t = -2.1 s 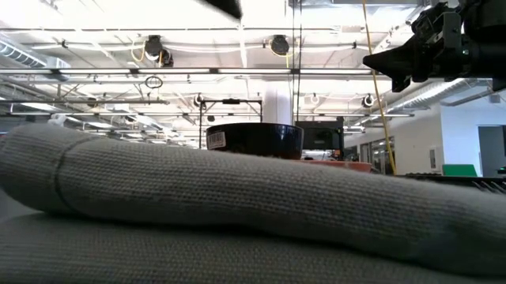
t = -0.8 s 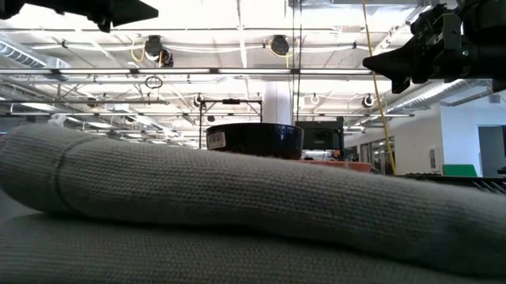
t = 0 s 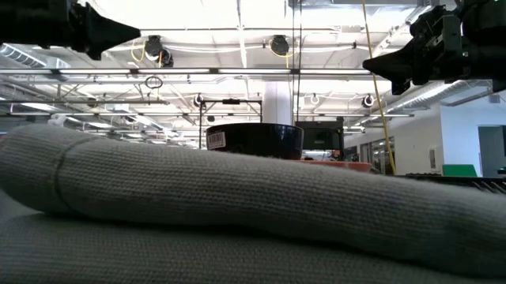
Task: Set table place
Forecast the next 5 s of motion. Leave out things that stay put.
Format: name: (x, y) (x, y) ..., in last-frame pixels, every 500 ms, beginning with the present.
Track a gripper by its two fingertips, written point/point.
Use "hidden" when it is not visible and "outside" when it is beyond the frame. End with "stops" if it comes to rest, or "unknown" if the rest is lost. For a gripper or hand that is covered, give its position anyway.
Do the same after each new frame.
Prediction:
left gripper: (140, 35)/(140, 32) (131, 44)/(131, 41) (122, 51)/(121, 48) (117, 53)/(116, 50) stops
right gripper: (363, 65)/(364, 62) (363, 67)/(364, 64) (363, 68)/(364, 65) (364, 67)/(365, 64) (366, 65)/(368, 62) (379, 42)/(381, 38) (403, 25)/(400, 24) (428, 9)/(419, 10) (504, 20)/(478, 22) outside (504, 177)/(504, 174)

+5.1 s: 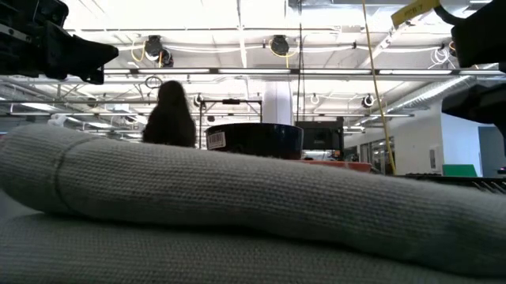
fork with orange handle: (496, 189) (497, 191) (497, 191) (478, 183) (439, 116) (451, 118) (443, 143) (429, 158) (427, 171) hidden hidden
left gripper: (119, 53)/(117, 50) (119, 53)/(117, 50) (119, 53)/(117, 50) (119, 53)/(117, 50) (119, 45)/(117, 42) (119, 39)/(117, 36) stops
right gripper: (504, 177)/(504, 174) (504, 199)/(504, 193) (504, 201)/(504, 199) (504, 187)/(504, 185) (425, 120)/(427, 118) (427, 123)/(430, 120) (414, 146)/(418, 143) (402, 160)/(408, 158) (402, 172)/(407, 170) (394, 183)/(400, 181) (392, 188)/(398, 187)

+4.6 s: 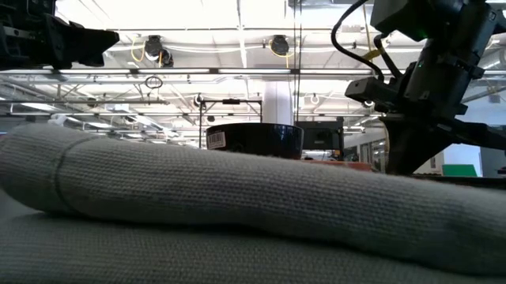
left gripper: (119, 38)/(118, 35) (119, 37)/(118, 34) (119, 38)/(118, 35) (119, 38)/(118, 35) (119, 38)/(118, 35) (119, 41)/(118, 38) (119, 41)/(118, 38) (121, 43)/(120, 40) (130, 53)/(129, 49) (130, 55)/(129, 52) (128, 66)/(127, 63)
right gripper: (393, 185)/(398, 183) (392, 189)/(398, 188) (383, 186)/(389, 185) (387, 190)/(392, 188) (390, 193)/(397, 192) (378, 188)/(395, 190) (382, 171)/(398, 176) (379, 111)/(390, 117) (363, 29)/(367, 33) (393, 26)/(395, 29) (405, 30)/(407, 33)

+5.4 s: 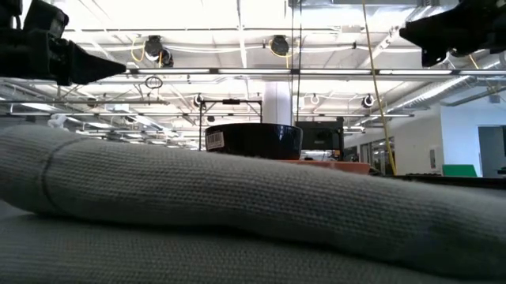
left gripper: (126, 69)/(125, 66) (121, 62)/(120, 58) (120, 61)/(119, 58) (122, 61)/(121, 58) (120, 61)/(120, 58) (121, 58)/(120, 55) (130, 52)/(128, 48) (146, 32)/(145, 29) (131, 54)/(133, 52) (129, 79)/(132, 77) (101, 106)/(125, 110)

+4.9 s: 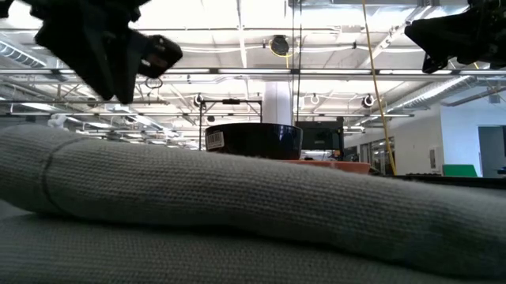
left gripper: (107, 99)/(126, 103) (76, 130)/(117, 136) (59, 138)/(110, 141) (37, 157)/(101, 154) (33, 168)/(101, 164) (35, 177)/(103, 171) (31, 185)/(102, 179) (28, 191)/(86, 187) (45, 184)/(82, 181) (74, 169)/(93, 168) (111, 140)/(120, 140)

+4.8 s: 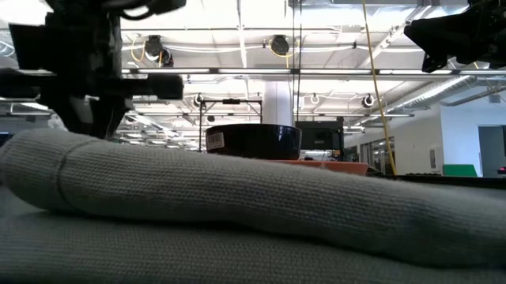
spoon with blue handle: hidden (153, 106) (239, 42) (293, 28) (297, 56) (299, 80) (293, 95) (297, 107) (305, 122) stops
left gripper: (91, 160)/(100, 160) (153, 103)/(162, 102) (247, 33)/(251, 32) (307, 10)/(305, 9) (311, 50)/(313, 46) (307, 78)/(309, 73) (301, 95)/(302, 91) (302, 111)/(304, 106) (306, 131)/(308, 126) (308, 131)/(310, 126) (308, 129)/(312, 123)

